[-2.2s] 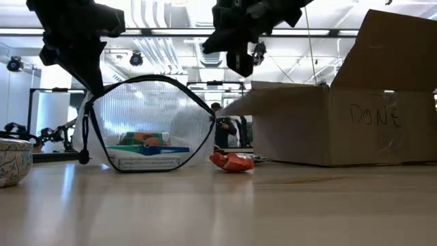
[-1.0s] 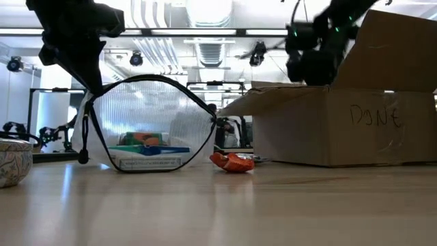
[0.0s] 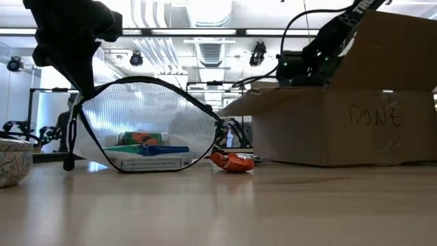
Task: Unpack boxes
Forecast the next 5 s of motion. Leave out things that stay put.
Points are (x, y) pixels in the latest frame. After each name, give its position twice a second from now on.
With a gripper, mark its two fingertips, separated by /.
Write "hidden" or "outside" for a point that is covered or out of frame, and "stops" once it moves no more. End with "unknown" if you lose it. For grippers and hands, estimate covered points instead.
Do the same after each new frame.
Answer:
cardboard box marked DONE: (343, 109) (350, 110) (354, 111) (355, 111) (355, 111) (352, 114) (352, 114) (352, 111) (348, 114) (343, 118) (339, 117)
robot's right gripper: (302, 141)/(306, 149) (320, 148)/(323, 154) (330, 139)/(333, 141) (333, 135)/(330, 140) (332, 137)/(327, 143) (331, 147)/(327, 152) (332, 148)/(332, 148) (330, 135)/(329, 139) (339, 136)/(335, 146) (331, 154)/(330, 164) (314, 153)/(315, 157)

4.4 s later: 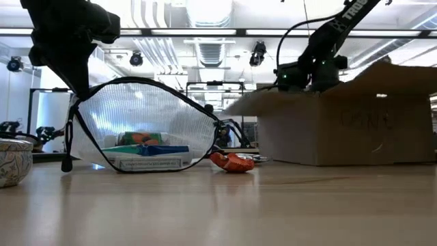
small pink container: hidden hidden hidden hidden (267, 69) (225, 26) (183, 20) (169, 24) (162, 28) (152, 94) (156, 112)
robot's left gripper: (85, 99)/(85, 99) (85, 100)/(85, 100) (84, 100)/(84, 100) (84, 100)/(84, 100) (88, 95)/(88, 95) (90, 93)/(90, 93) (95, 87)/(95, 87) (100, 83)/(100, 83) (101, 82)/(101, 82) (102, 81)/(102, 81) (104, 80)/(104, 80)
robot's right gripper: (329, 150)/(328, 160) (315, 153)/(316, 159) (311, 147)/(313, 151) (303, 123)/(306, 128) (261, 61)/(263, 71) (221, 14)/(223, 30) (177, 1)/(179, 23) outside/(166, 23) (159, 13)/(161, 36) (146, 82)/(154, 97) (167, 111)/(179, 119)

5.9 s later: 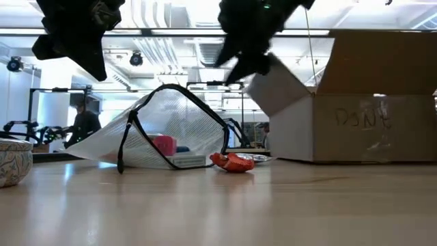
silver foil packet: (253, 159) (253, 159) (253, 159) (255, 159) (257, 159) (259, 159) (261, 159) (264, 160) (277, 165) (286, 167) (291, 168)
robot's right gripper: (216, 69)/(225, 84) (259, 85)/(254, 95) (253, 151)/(257, 148) (262, 178)/(262, 174) (267, 157)/(267, 157) (259, 102)/(259, 102) (257, 151)/(262, 151) (258, 176)/(269, 174) (271, 150)/(274, 160) (274, 134)/(276, 150) (250, 113)/(273, 132)

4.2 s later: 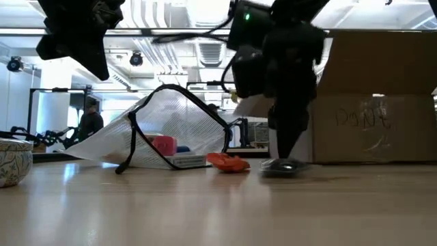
silver foil packet: (283, 167) (288, 167) (293, 168) (292, 168) (287, 161) (260, 127) (229, 90) (225, 90) (214, 103) (192, 118) (182, 122)
orange snack packet: (228, 163) (228, 163) (227, 163) (227, 163) (220, 163) (206, 164) (201, 164) stops
robot's left gripper: (106, 79)/(106, 79) (101, 80)/(101, 80) (96, 78)/(96, 78) (95, 71)/(95, 69) (95, 71)/(95, 67) (95, 71)/(95, 67) (97, 71)/(97, 67) (97, 70)/(98, 66) (98, 70)/(98, 66) (99, 69)/(100, 65) (101, 68)/(102, 64)
robot's right gripper: (284, 141)/(284, 155) (253, 120)/(265, 140) (261, 118)/(292, 134) (265, 161)/(303, 170) (274, 169)/(287, 172) (266, 124)/(267, 124) (219, 90)/(220, 91) (223, 85)/(224, 86) (209, 112)/(210, 113) (194, 115)/(195, 116) (188, 108)/(189, 110)

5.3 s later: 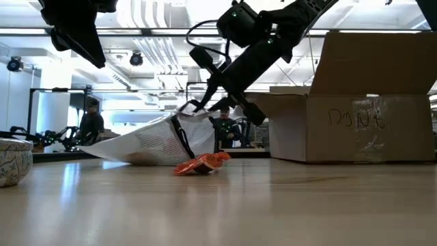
clear mesh zipper pouch: (157, 139) (159, 139) (162, 139) (163, 139) (165, 139) (165, 139) (165, 140) (166, 139) (171, 136) (175, 133) (173, 128)
small pink container: (171, 147) (175, 147) (178, 147) (181, 147) (184, 146) (184, 146) (183, 146) (183, 146) (185, 144) (187, 142) (183, 138)
silver foil packet: (184, 127) (187, 129) (190, 131) (192, 132) (193, 131) (193, 131) (193, 131) (194, 131) (195, 129) (195, 126) (192, 121)
robot's left gripper: (103, 67)/(103, 64) (116, 75)/(117, 73) (141, 117)/(139, 120) (160, 131)/(160, 136) (182, 112)/(182, 112) (172, 115)/(172, 115) (170, 125)/(172, 136) (169, 141)/(170, 143) (188, 115)/(188, 115) (195, 112)/(195, 112) (197, 98)/(197, 98)
robot's right gripper: (196, 116)/(196, 116) (201, 120)/(202, 121) (202, 120)/(203, 121) (202, 120)/(203, 121) (201, 118)/(202, 119) (198, 116)/(199, 117) (198, 116)/(199, 117) (198, 116)/(199, 117) (199, 116)/(200, 117) (187, 102)/(194, 111) (178, 74)/(191, 97)

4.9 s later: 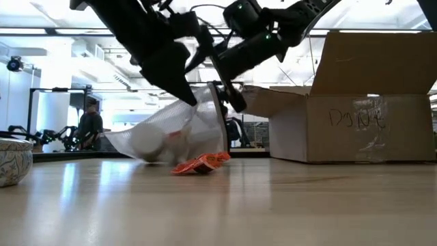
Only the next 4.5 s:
clear mesh zipper pouch: (173, 129) (171, 122) (162, 118) (154, 116) (149, 115) stops
small pink container: (184, 140) (178, 130) (164, 125) (155, 123) (150, 122) stops
silver foil packet: (193, 124) (187, 113) (176, 109) (169, 108) (163, 107) stops
green-labelled bottle with white cap: (148, 142) (145, 138) (139, 137) (134, 137) stops
flat white printed carton: (199, 141) (195, 137) (188, 136) (182, 135) (178, 134) stops
robot's left gripper: (196, 103)/(196, 103) (189, 87)/(189, 87) (174, 83)/(174, 83) (163, 79)/(163, 79) (157, 78)/(157, 78) stops
robot's right gripper: (176, 79)/(190, 101) (185, 65)/(197, 89) (205, 31)/(210, 55) (205, 91)/(208, 106) (225, 146)/(224, 154) (225, 160)/(224, 163) (222, 159)/(222, 162) (213, 154)/(214, 157) stops

